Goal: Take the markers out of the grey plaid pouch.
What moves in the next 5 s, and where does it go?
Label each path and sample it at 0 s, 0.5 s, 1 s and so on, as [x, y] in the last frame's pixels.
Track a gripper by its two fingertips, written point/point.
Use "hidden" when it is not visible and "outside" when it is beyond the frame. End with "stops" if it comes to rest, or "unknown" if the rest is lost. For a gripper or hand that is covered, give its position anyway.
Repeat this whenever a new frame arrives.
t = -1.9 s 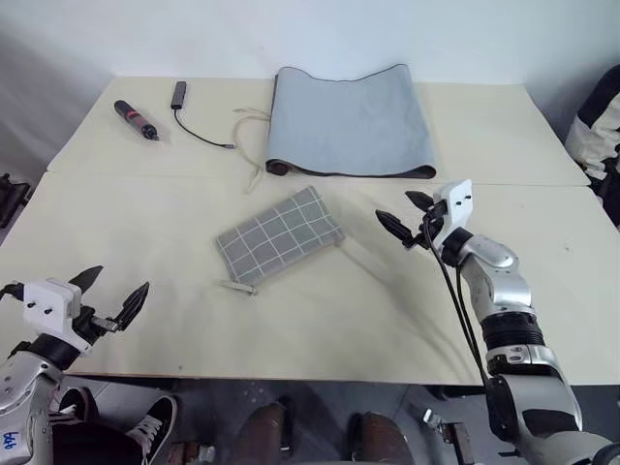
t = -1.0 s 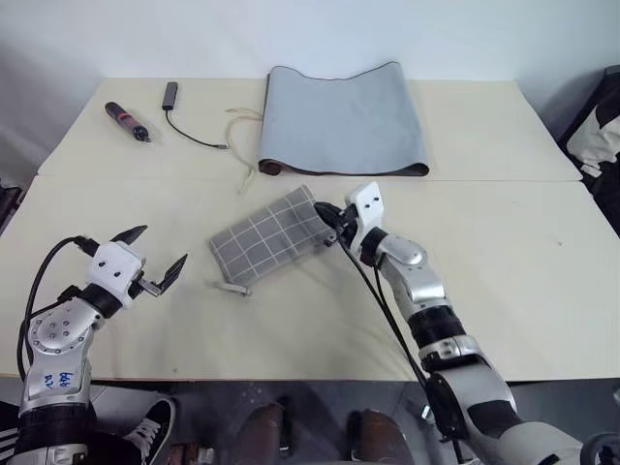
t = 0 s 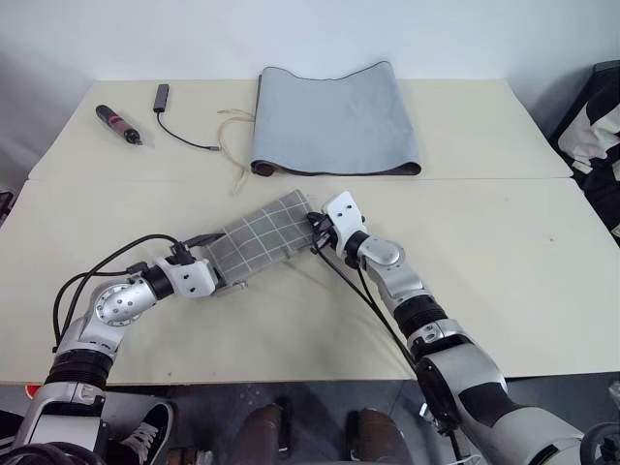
grey plaid pouch: [263, 239] [264, 232] [286, 230] [291, 223] [295, 223] [299, 232] [292, 242] [284, 246] [287, 242] [290, 242] [291, 248]
left gripper: [225, 233]/[235, 270] [233, 242]/[231, 249] [261, 239]/[259, 245] [266, 232]/[265, 238] [270, 233]/[268, 238] [273, 241]/[270, 246] [259, 251]/[256, 256] [247, 255]/[245, 258] [250, 249]/[247, 252] [255, 246]/[252, 250] [255, 255]/[252, 259]
right gripper: [306, 216]/[311, 213] [308, 219]/[312, 214] [304, 294]/[314, 268] [278, 292]/[293, 275] [273, 286]/[284, 275] [293, 273]/[297, 268] [340, 254]/[342, 251] [360, 254]/[362, 251] [315, 280]/[327, 268] [288, 282]/[302, 272] [313, 269]/[318, 265]

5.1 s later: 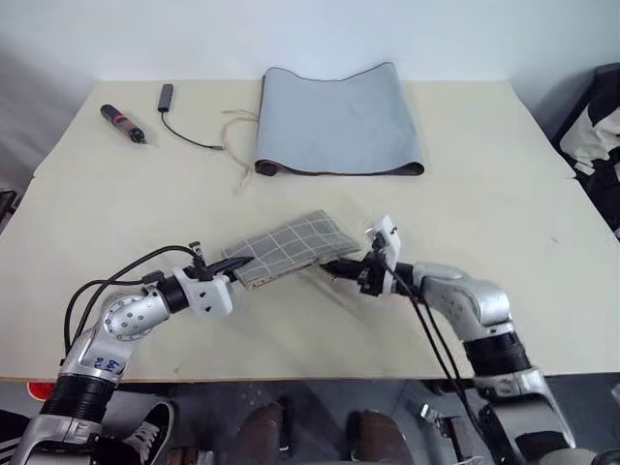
grey plaid pouch: [291, 249] [297, 247] [302, 241] [312, 242] [335, 250] [342, 250] [350, 251] [353, 272] [351, 268] [350, 260] [350, 259]
left gripper: [255, 258]/[252, 262] [254, 257]/[253, 261] [254, 254]/[255, 260] [260, 252]/[262, 259] [295, 262]/[297, 268] [300, 264]/[302, 272] [316, 270]/[319, 275] [316, 286]/[319, 292] [316, 283]/[319, 289] [313, 276]/[316, 282] [312, 276]/[315, 282]
right gripper: [320, 266]/[323, 264] [369, 235]/[373, 228] [365, 218]/[371, 203] [302, 247]/[305, 242] [325, 251]/[327, 242] [329, 264]/[336, 238] [329, 260]/[331, 237] [330, 284]/[333, 270] [329, 281]/[331, 271] [325, 271]/[328, 257] [327, 276]/[325, 259]

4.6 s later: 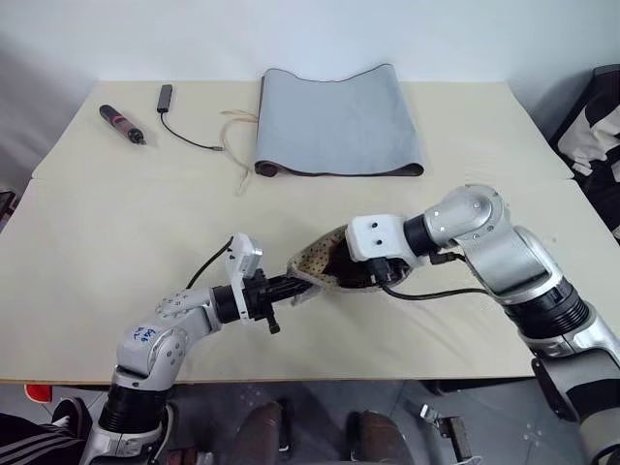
grey plaid pouch: [350, 261] [350, 259] [350, 258] [353, 253] [354, 250] [354, 246] [355, 248] [356, 249] [351, 252] [347, 255] [348, 259]
left gripper: [312, 277]/[315, 283] [312, 276]/[314, 282] [311, 276]/[314, 281] [316, 271]/[319, 276] [322, 265]/[325, 270] [322, 262]/[325, 266] [324, 265]/[328, 270] [325, 265]/[329, 270] [320, 270]/[323, 274] [314, 272]/[318, 276] [314, 273]/[318, 277]
right gripper: [326, 277]/[325, 260] [327, 276]/[325, 259] [327, 275]/[325, 258] [331, 272]/[329, 257] [336, 265]/[333, 254] [339, 265]/[334, 246] [343, 267]/[336, 248] [351, 270]/[343, 248] [341, 272]/[335, 254] [334, 275]/[328, 259] [327, 274]/[325, 266]

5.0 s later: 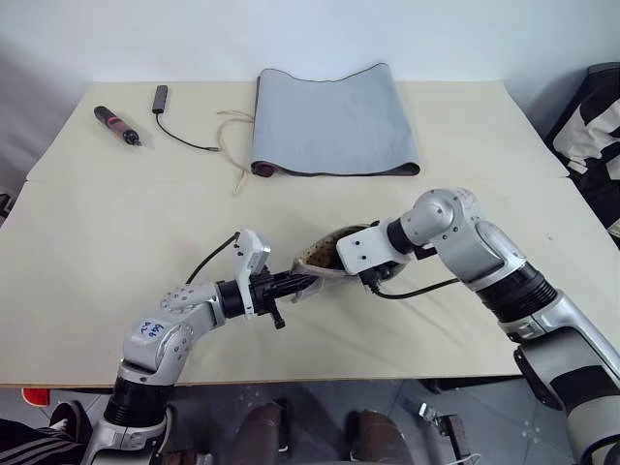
grey plaid pouch: [348, 259] [348, 254] [348, 249] [339, 244] [331, 239] [322, 232] [318, 229] [319, 230] [323, 234] [326, 237] [328, 236]
black marker with red cap: hidden hidden hidden hidden hidden [386, 194] [448, 251] [435, 254] stops
left gripper: [314, 273]/[318, 277] [312, 269]/[315, 274] [310, 264]/[313, 269] [303, 259]/[307, 264] [297, 254]/[300, 258] [290, 250]/[294, 253] [282, 249]/[286, 252] [284, 250]/[288, 253] [292, 253]/[295, 256] [298, 255]/[302, 258] [300, 258]/[304, 261]
right gripper: [327, 274]/[325, 266] [329, 269]/[325, 257] [331, 264]/[325, 248] [335, 240]/[333, 223] [339, 217]/[340, 197] [370, 212]/[374, 192] [439, 261]/[441, 244] [417, 262]/[420, 237] [361, 246]/[361, 224] [318, 229]/[315, 211] [326, 218]/[323, 201]

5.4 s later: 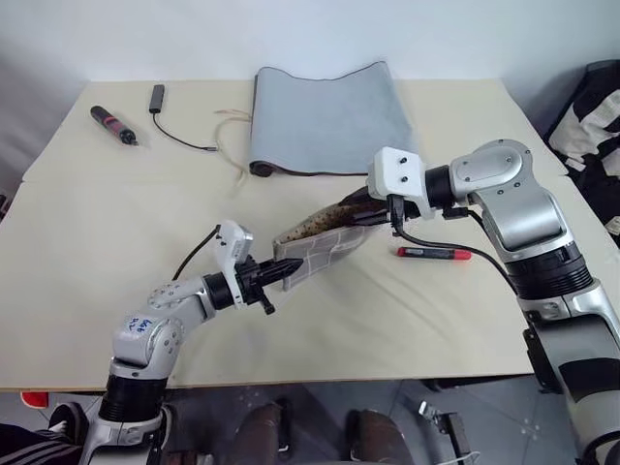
grey plaid pouch: [331, 236] [338, 239] [341, 239] [338, 250] [331, 266] [330, 263] [330, 261] [330, 258] stops
left gripper: [300, 258]/[304, 261] [302, 257]/[306, 261] [308, 258]/[312, 262] [307, 267]/[311, 272] [294, 275]/[298, 280] [290, 269]/[294, 273] [292, 270]/[296, 273] [294, 270]/[298, 273] stops
right gripper: [338, 220]/[338, 204] [333, 238]/[332, 226] [321, 248]/[319, 237] [326, 259]/[321, 246] [332, 272]/[326, 256] [318, 275]/[313, 259] [315, 273]/[310, 258] [313, 271]/[307, 256] [311, 271]/[305, 251] [314, 271]/[306, 248] [314, 264]/[310, 252]

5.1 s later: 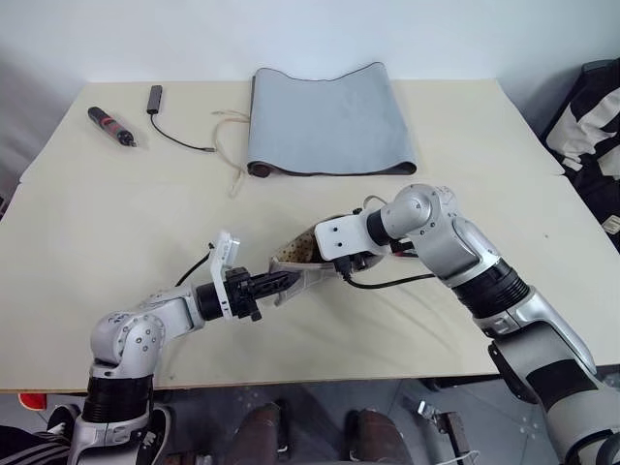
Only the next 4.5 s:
grey plaid pouch: [328, 256] [328, 270] [329, 276] [328, 276] [323, 248] [316, 211] [310, 205] [271, 212] [228, 219] [192, 232]
green-capped highlighter: hidden hidden hidden hidden hidden [312, 213] [328, 214] [347, 228] [362, 246] [373, 261]
left gripper: [297, 272]/[301, 276] [291, 281]/[295, 284] [289, 282]/[293, 285] [288, 281]/[292, 285] [282, 255]/[286, 259] [273, 221]/[276, 226] [265, 215]/[268, 220] [226, 220]/[237, 235] [186, 228]/[205, 256] [160, 240]/[186, 286]
right gripper: [314, 262]/[311, 254] [315, 278]/[312, 270] [315, 286]/[310, 275] [312, 288]/[306, 271] [309, 257]/[308, 239] [311, 219]/[316, 202] [332, 227]/[339, 207] [355, 229]/[368, 206] [375, 230]/[395, 204] [402, 223]/[433, 199]

